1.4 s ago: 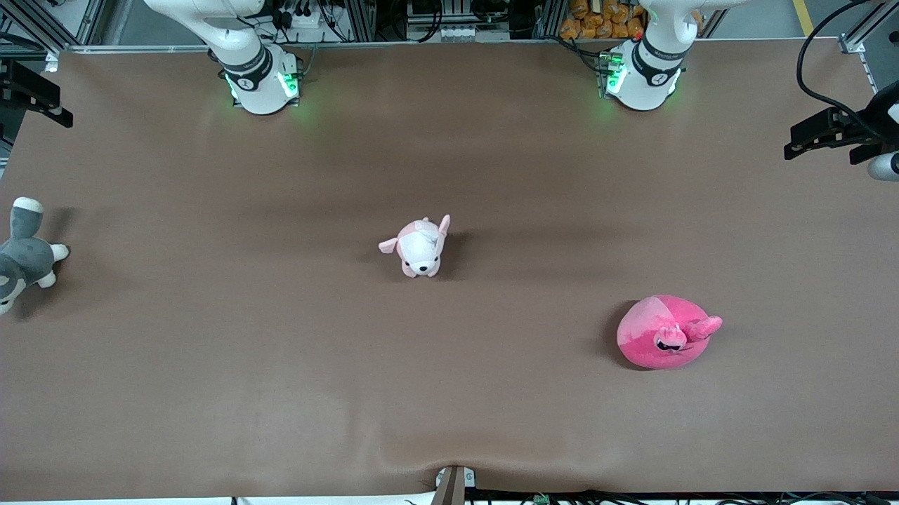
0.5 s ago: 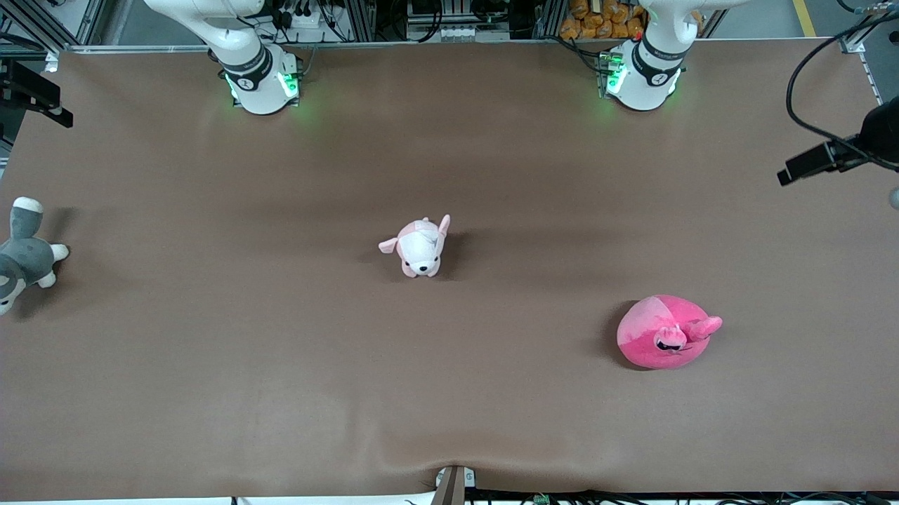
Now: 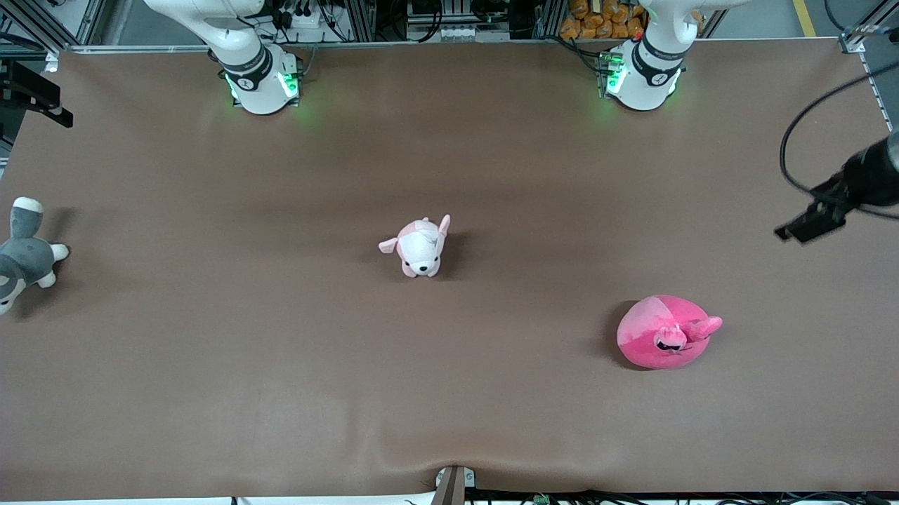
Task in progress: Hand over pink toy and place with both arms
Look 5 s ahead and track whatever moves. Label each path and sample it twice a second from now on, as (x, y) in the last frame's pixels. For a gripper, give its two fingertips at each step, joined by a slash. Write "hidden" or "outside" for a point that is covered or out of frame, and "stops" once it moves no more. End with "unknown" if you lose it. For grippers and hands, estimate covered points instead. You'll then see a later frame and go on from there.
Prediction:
round bright pink plush toy: (666, 332) (666, 332) (666, 332) (666, 332) (666, 332) (666, 332) (665, 333) (655, 334) (616, 336) (577, 338) (500, 309)
robot's left gripper: (784, 233)/(816, 196) (772, 298)/(774, 248) (742, 343)/(733, 296) (715, 346)/(702, 301) (709, 346)/(694, 304) (705, 347)/(690, 306) (700, 340)/(691, 316) (697, 333)/(694, 325) (694, 338)/(692, 333) (615, 326)/(613, 320) (514, 288)/(512, 282)
robot's right gripper: (4, 131)/(69, 121) (4, 131)/(69, 121) (4, 131)/(69, 121) (4, 131)/(69, 121) (4, 131)/(69, 121) (4, 131)/(70, 121) (4, 135)/(68, 126) (33, 173)/(88, 167) (74, 208)/(108, 208) (167, 201)/(187, 220) (283, 198)/(300, 239)

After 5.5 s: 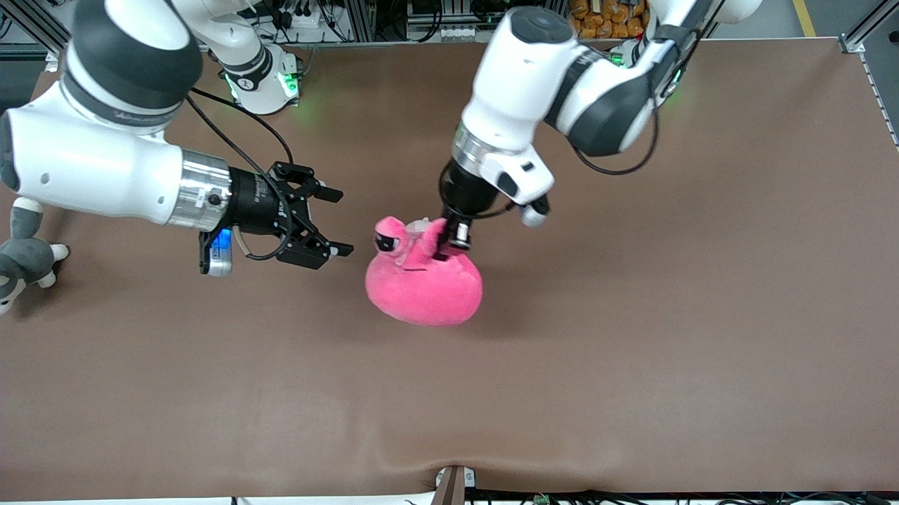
round bright pink plush toy: (423, 278) (402, 263) (402, 262) (386, 262) (370, 261) (352, 261) (238, 228) (176, 220) (184, 231) (193, 242) (197, 247)
robot's left gripper: (439, 255)/(439, 251) (406, 237)/(407, 233) (408, 240)/(409, 235) (409, 241)/(410, 236) (410, 243)/(411, 236) (417, 259)/(420, 226) (516, 333)/(512, 291) (648, 394)/(650, 349) (695, 402)/(707, 360) (749, 406)/(760, 363) (760, 406)/(771, 363)
robot's right gripper: (342, 200)/(352, 250) (363, 206)/(372, 249) (358, 204)/(368, 236) (366, 215)/(369, 222) (363, 218)/(364, 222) (327, 221)/(328, 224) (200, 192)/(201, 196) (124, 182)/(125, 186) (154, 218)/(156, 221) (150, 217)/(159, 229) (114, 200)/(151, 228)

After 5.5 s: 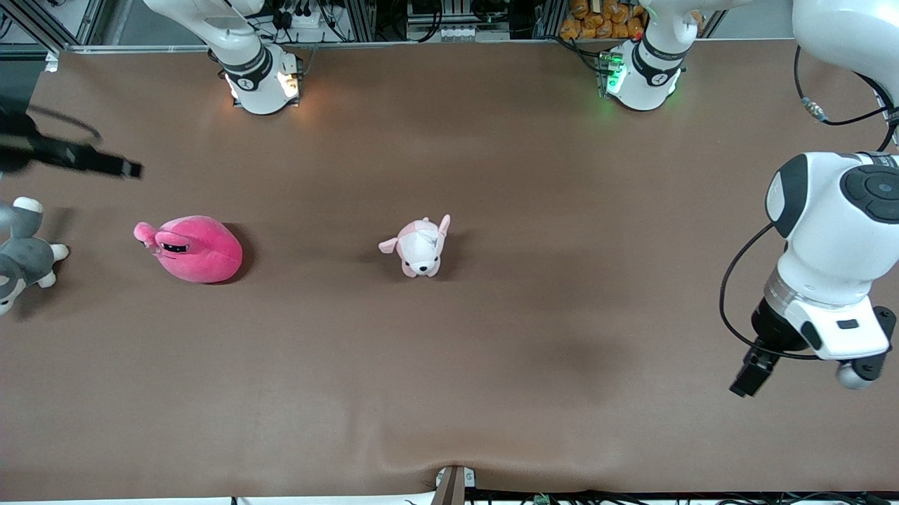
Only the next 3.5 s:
robot's left gripper: (742, 391)/(761, 351) (727, 333)/(769, 306) (715, 248)/(768, 238) (744, 208)/(800, 210) (747, 180)/(804, 184) (758, 167)/(818, 171) (759, 170)/(820, 174) (748, 170)/(811, 174)
robot's right gripper: (93, 158)/(141, 171) (67, 145)/(126, 143) (58, 128)/(118, 115) (40, 133)/(101, 121) stops

